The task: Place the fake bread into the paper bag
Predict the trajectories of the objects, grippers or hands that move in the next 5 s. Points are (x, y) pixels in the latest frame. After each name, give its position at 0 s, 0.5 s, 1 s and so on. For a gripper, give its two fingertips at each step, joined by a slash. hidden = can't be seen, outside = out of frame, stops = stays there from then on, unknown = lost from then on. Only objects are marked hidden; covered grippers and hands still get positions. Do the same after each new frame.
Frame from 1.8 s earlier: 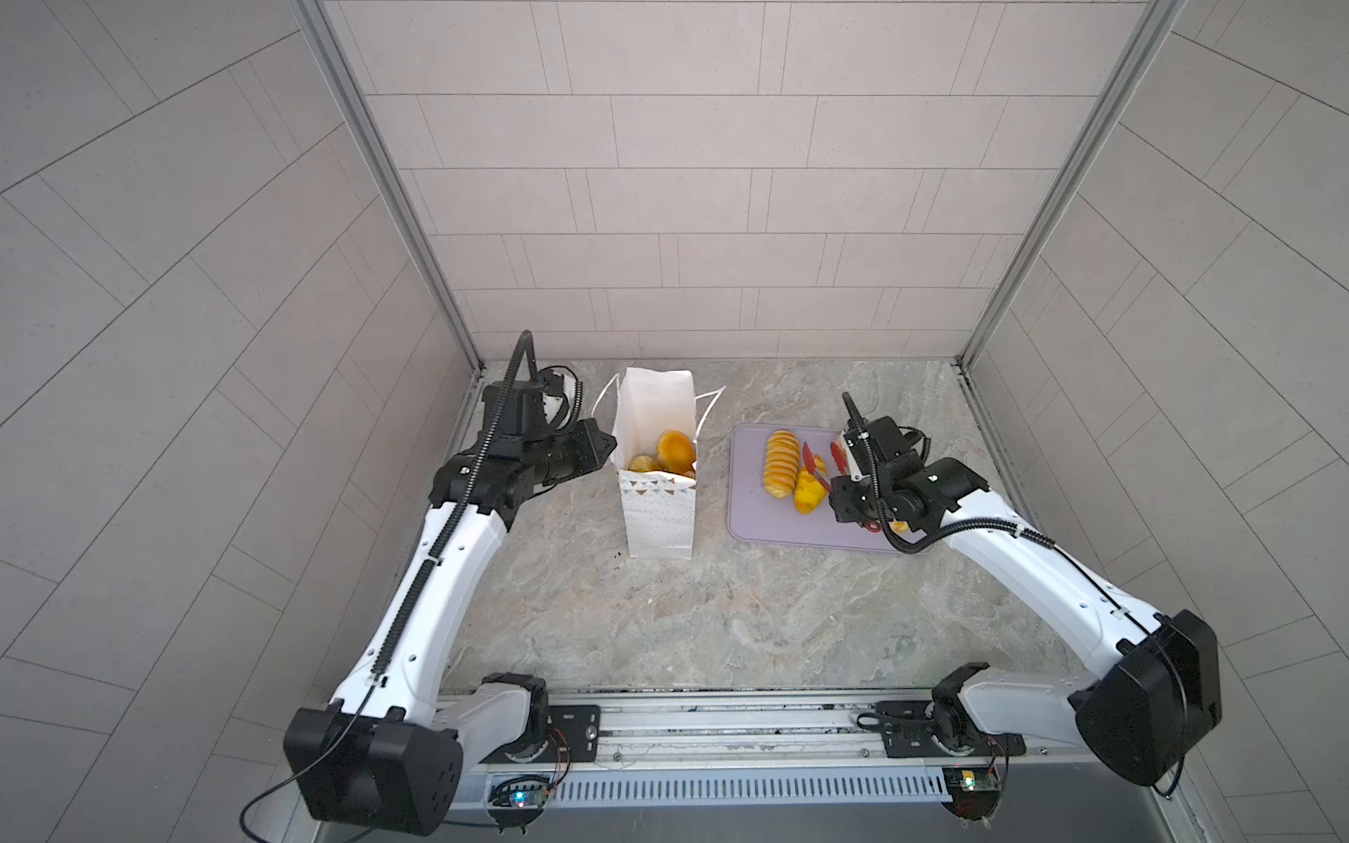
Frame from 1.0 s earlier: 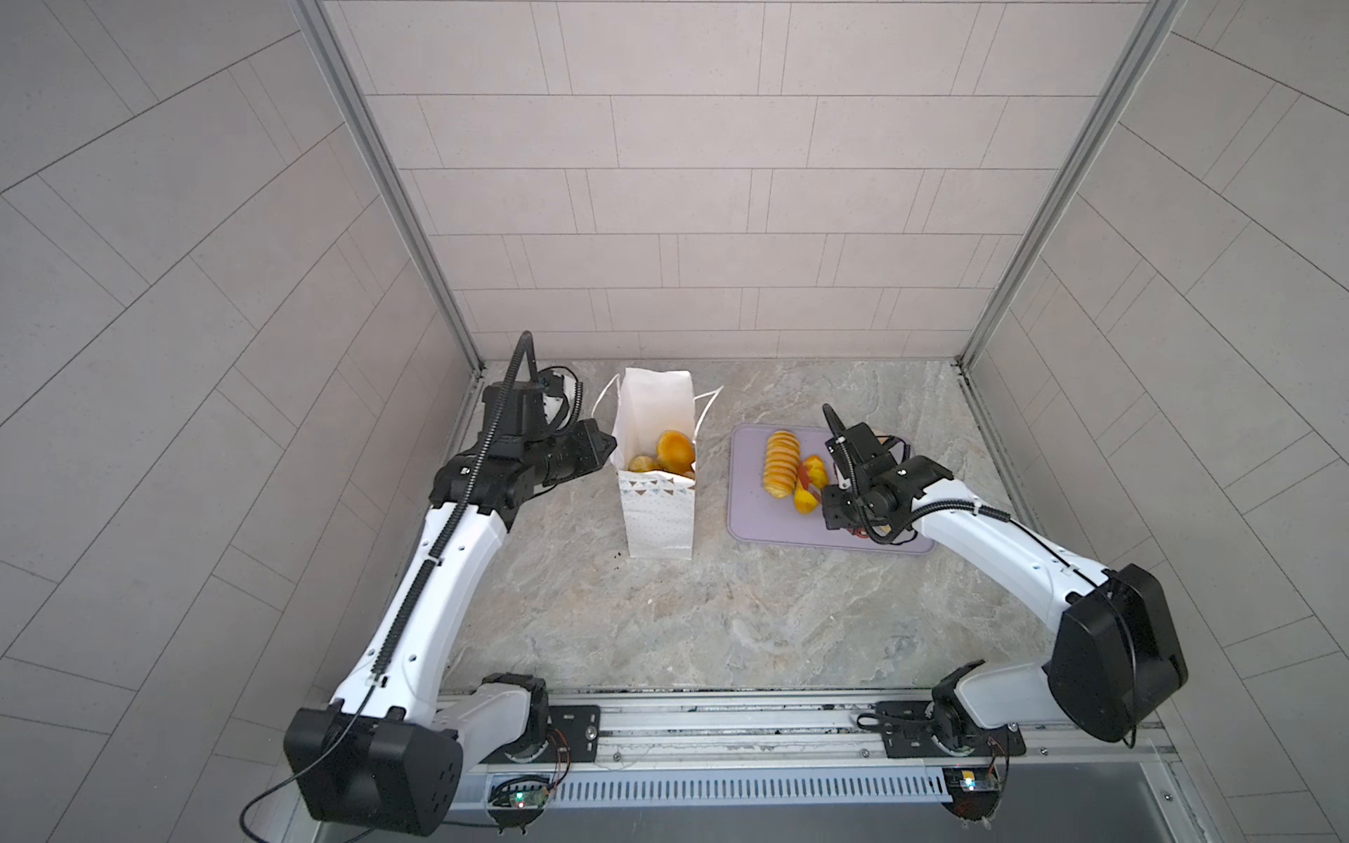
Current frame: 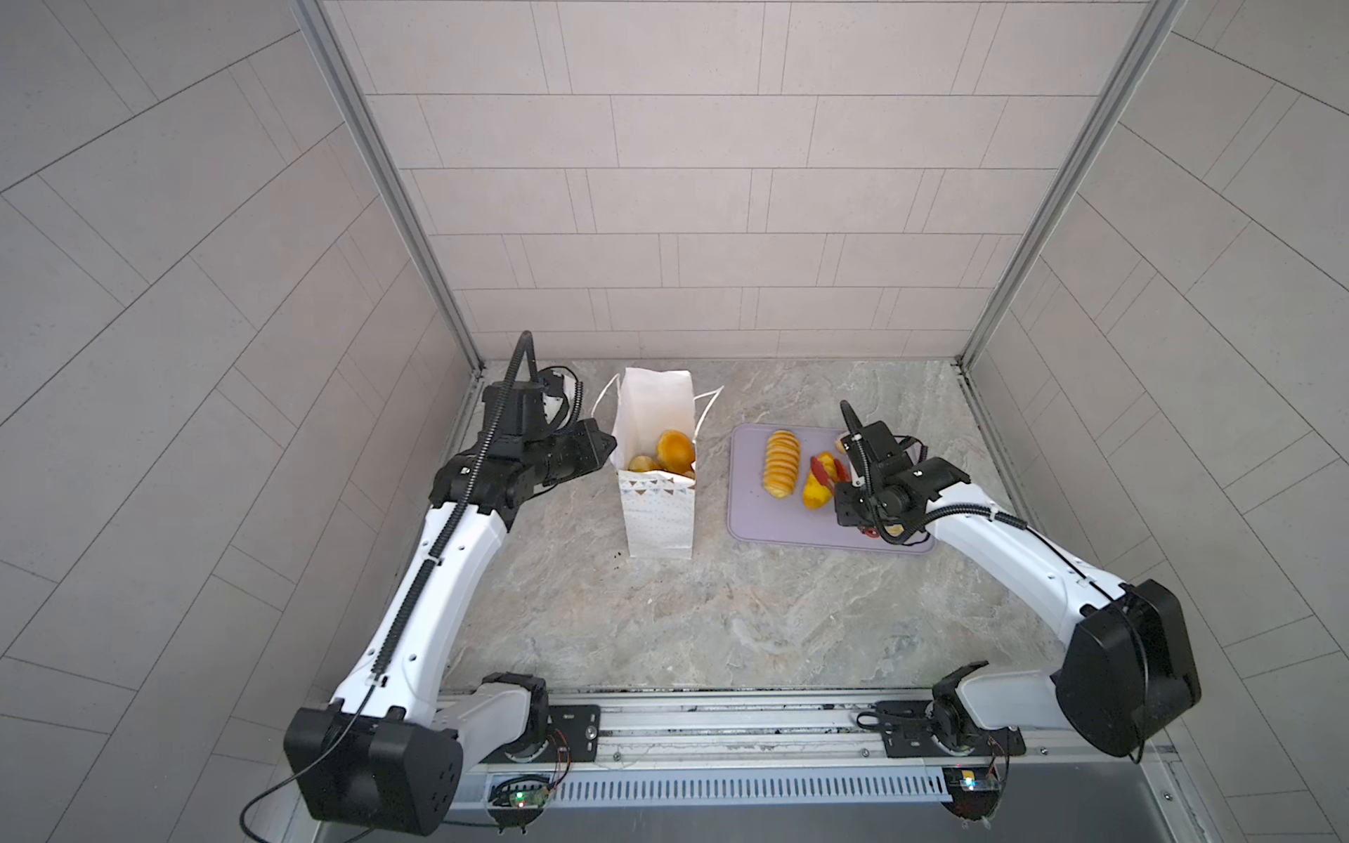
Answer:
yellow lumpy bread: (820, 481) (826, 455) (832, 430) (834, 400) (834, 361) (810, 339) (749, 339) (700, 355) (668, 393) (658, 425) (661, 452)
red tongs: (843, 495) (854, 476) (864, 457) (871, 430) (878, 401) (859, 382) (802, 376) (753, 384) (718, 412) (706, 425) (710, 427)
right gripper: (837, 495)/(854, 487) (847, 480)/(864, 471) (858, 465)/(875, 455) (866, 444)/(884, 433) (872, 419)/(892, 408) (858, 405)/(879, 394) (812, 405)/(832, 393) (769, 415)/(788, 402) (730, 441)/(749, 426) (714, 452)/(734, 435) (713, 453)/(735, 432)

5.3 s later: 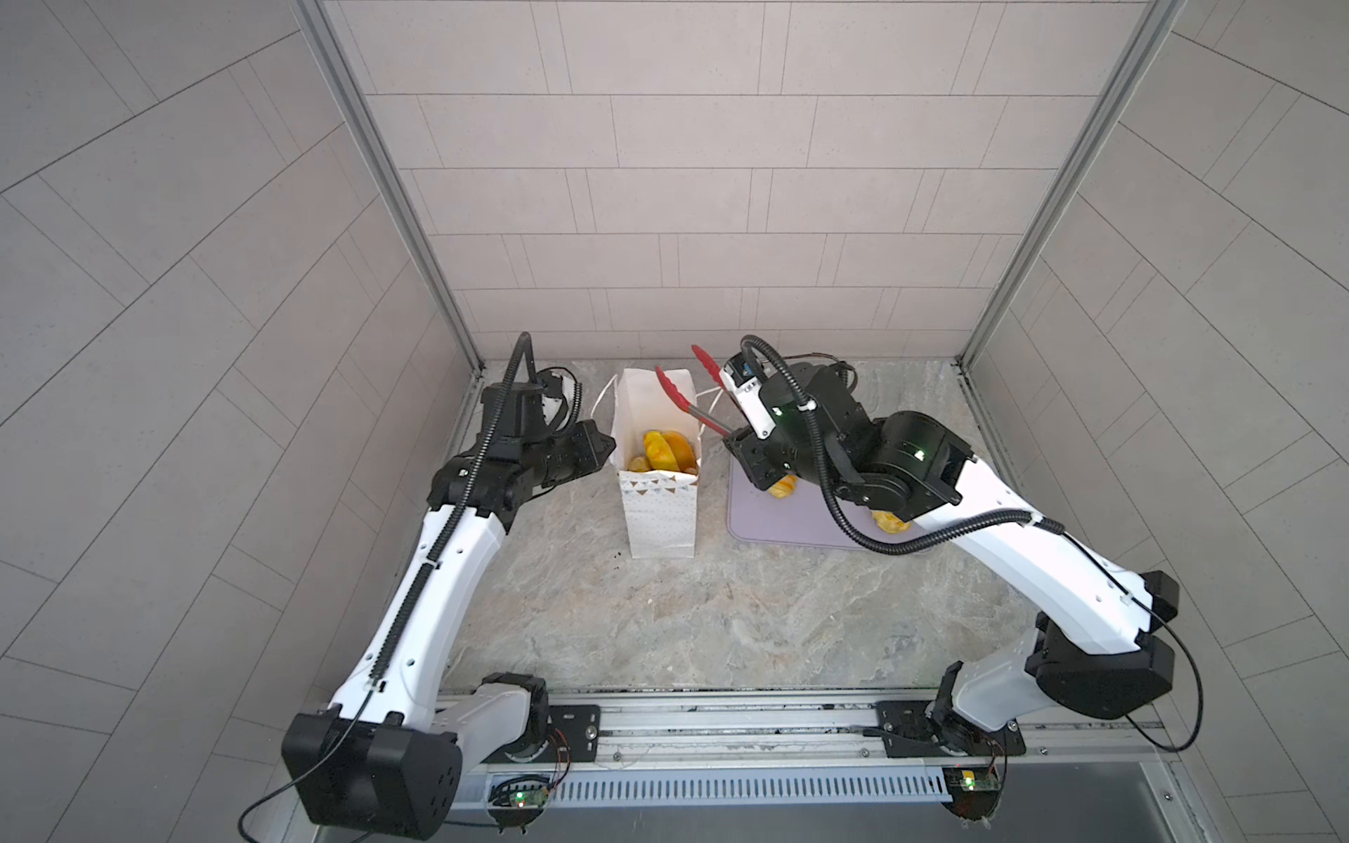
ridged striped bread: (782, 464) (782, 464) (782, 464) (782, 464) (782, 464) (781, 464) (780, 464) (780, 462) (783, 452) (794, 424) (802, 403)
red tongs: (721, 409) (816, 377) (823, 409) (824, 439) (809, 462) (800, 474) (795, 481) (795, 481) (799, 476) (816, 458) (827, 440)
right gripper: (725, 440)/(748, 419) (807, 409)/(835, 396) (813, 428)/(840, 418) (814, 448)/(839, 439) (799, 465)/(824, 457) (789, 474)/(814, 465) (784, 481)/(806, 470) (786, 481)/(805, 470) (793, 474)/(811, 465) (811, 462)/(829, 454) (823, 450)/(842, 442)

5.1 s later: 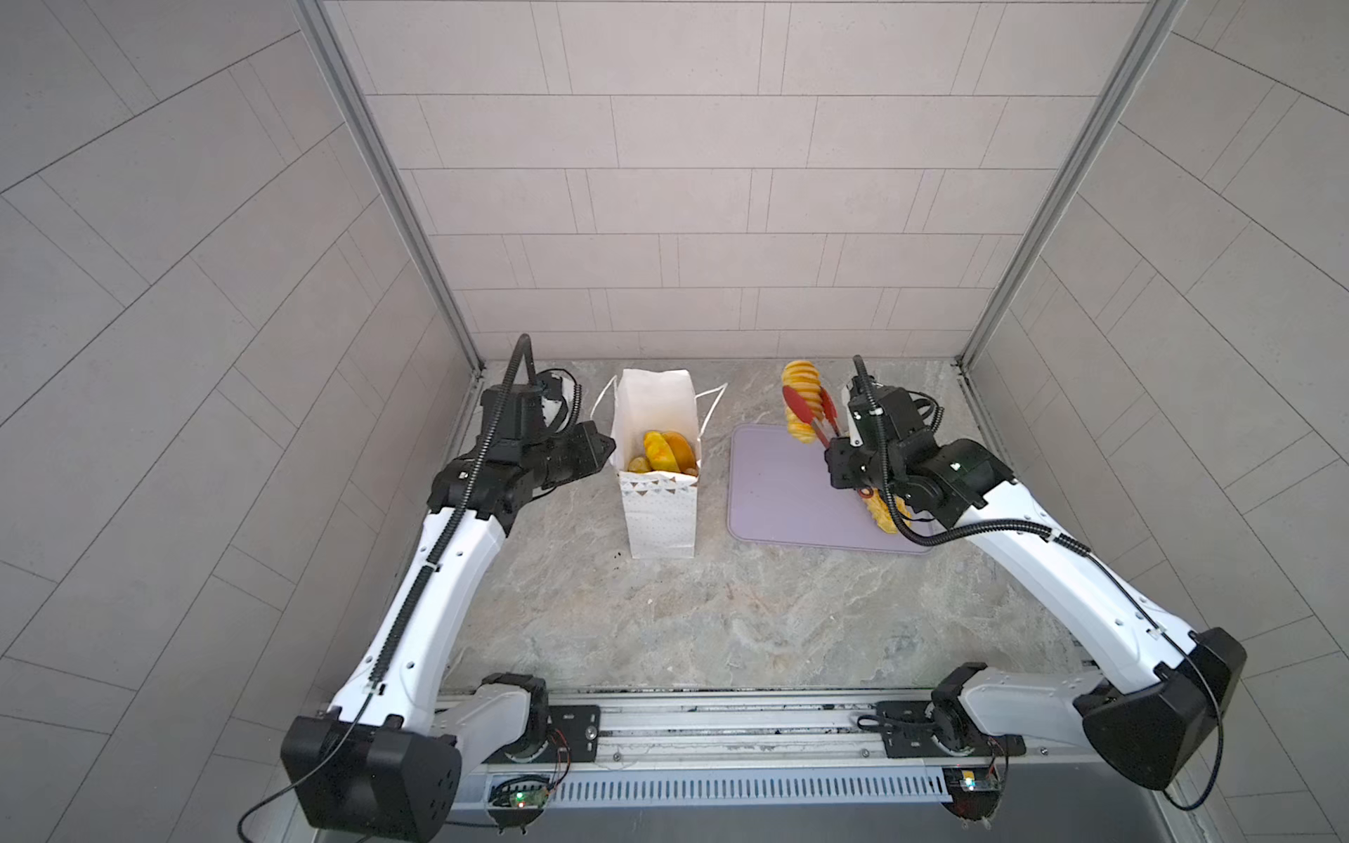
ridged striped bread: (803, 400) (803, 360) (764, 341) (717, 338) (685, 349) (668, 370) (661, 392) (659, 411) (658, 443) hidden hidden
red tongs: (828, 438) (835, 407) (803, 390) (761, 386) (731, 393) (713, 412) (703, 431) (700, 441) (703, 442) (712, 432) (781, 392)
right gripper: (824, 449)/(843, 440) (830, 424)/(849, 413) (809, 416)/(828, 404) (774, 418)/(795, 405) (747, 429)/(767, 415) (729, 445)/(748, 431) (715, 462)/(734, 448) (710, 473)/(730, 457) (707, 476)/(731, 456) (712, 467)/(738, 447) (772, 427)/(800, 412)

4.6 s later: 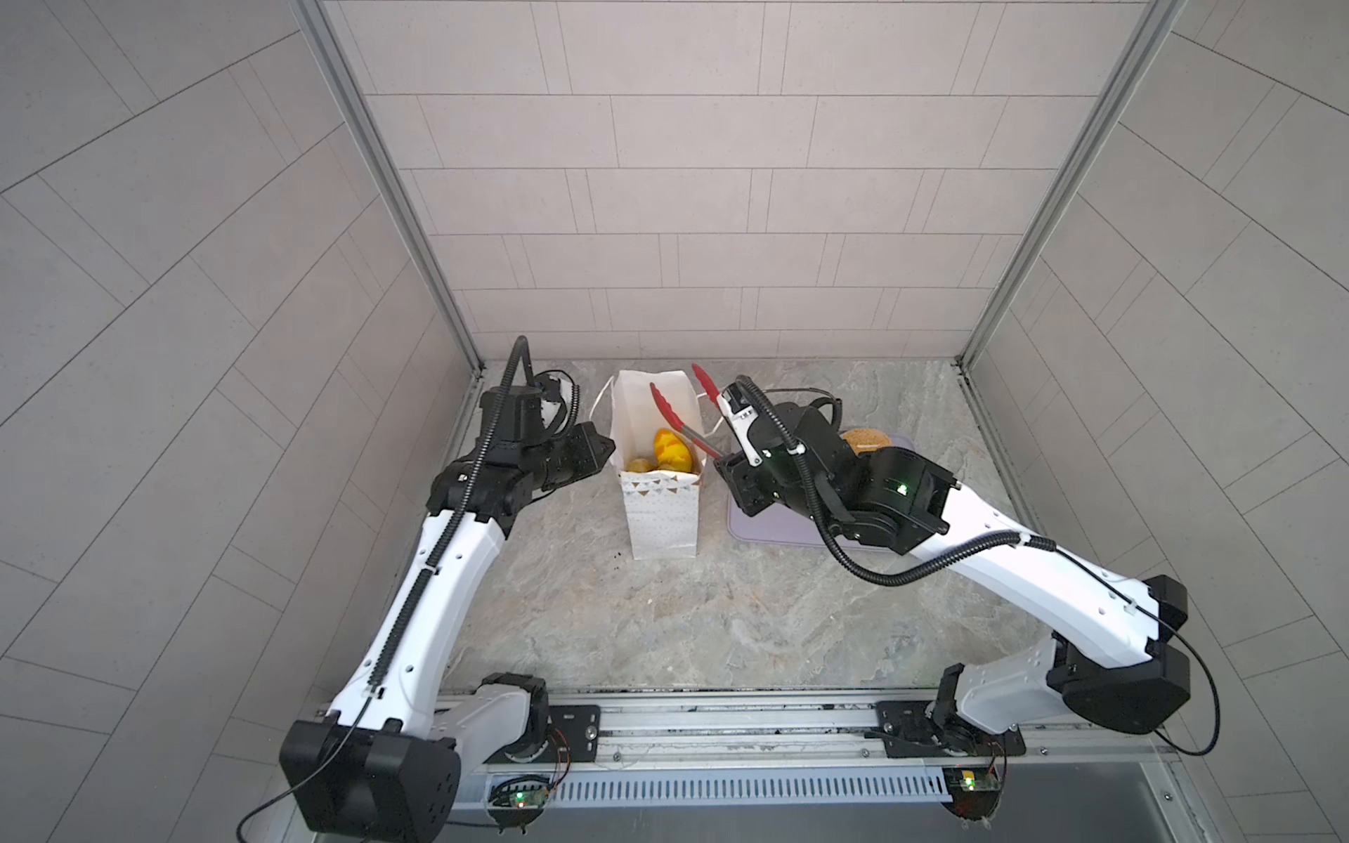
long crumb-topped bread: hidden (881, 497) (881, 497) (881, 497) (881, 497) (877, 497) (864, 488) (850, 482) (847, 463) (847, 441) (847, 420)
red tongs: (715, 428) (805, 379) (864, 432) (906, 481) (917, 508) (902, 521) (891, 521) (883, 519) (883, 504) (886, 486) (889, 467)
right gripper: (715, 464)/(740, 445) (793, 413)/(822, 400) (851, 445)/(879, 436) (892, 483)/(917, 474) (904, 512)/(925, 497) (892, 527)/(911, 510) (880, 525)/(899, 514) (874, 526)/(891, 516) (875, 514)/(892, 503) (879, 498)/(896, 487) (882, 482)/(899, 471)

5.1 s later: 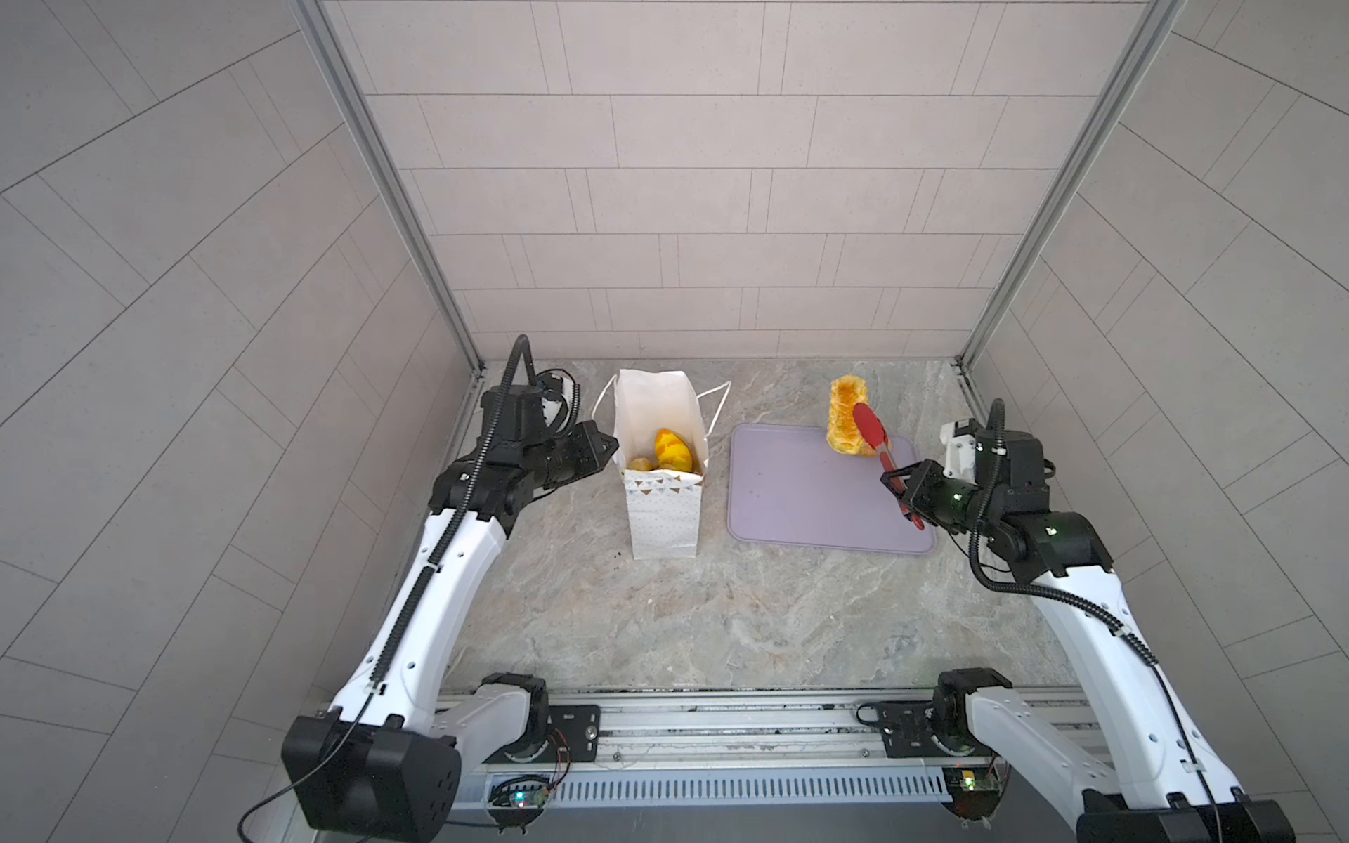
long crumb-topped bread: (847, 415) (834, 393) (803, 367) (786, 335) (725, 327) (681, 349) (666, 376) (659, 403) (668, 409) (675, 422) (683, 435)
red tongs: (890, 464) (880, 445) (856, 421) (843, 394) (795, 388) (754, 405) (737, 425) (727, 446) stops
right gripper: (883, 478)/(900, 468) (876, 460)/(894, 449) (854, 436)/(873, 428) (839, 413)/(860, 405) (795, 407)/(814, 396) (756, 424)/(775, 414) (740, 444)/(759, 433) (731, 465)/(750, 453) stops

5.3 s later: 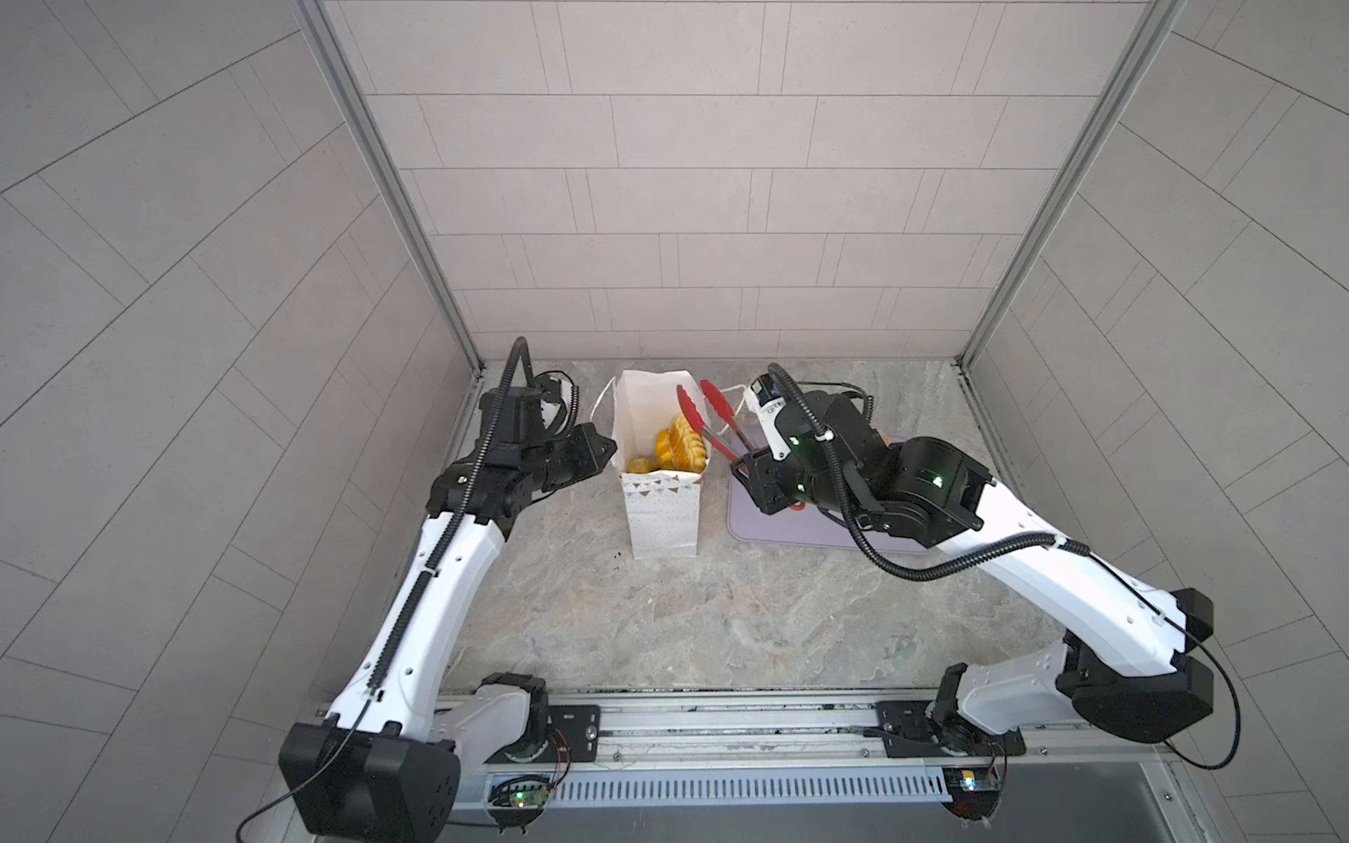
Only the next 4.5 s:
red tongs: (738, 445) (819, 406) (881, 401) (870, 425) (849, 437) (859, 448) (883, 464) (900, 468) stops
right gripper: (731, 468)/(757, 451) (806, 427)/(834, 414) (865, 415)/(893, 405) (858, 432)/(879, 417) (839, 440)/(856, 423) (848, 452)/(867, 433) (871, 468)/(891, 451) (886, 473)/(908, 455) stops

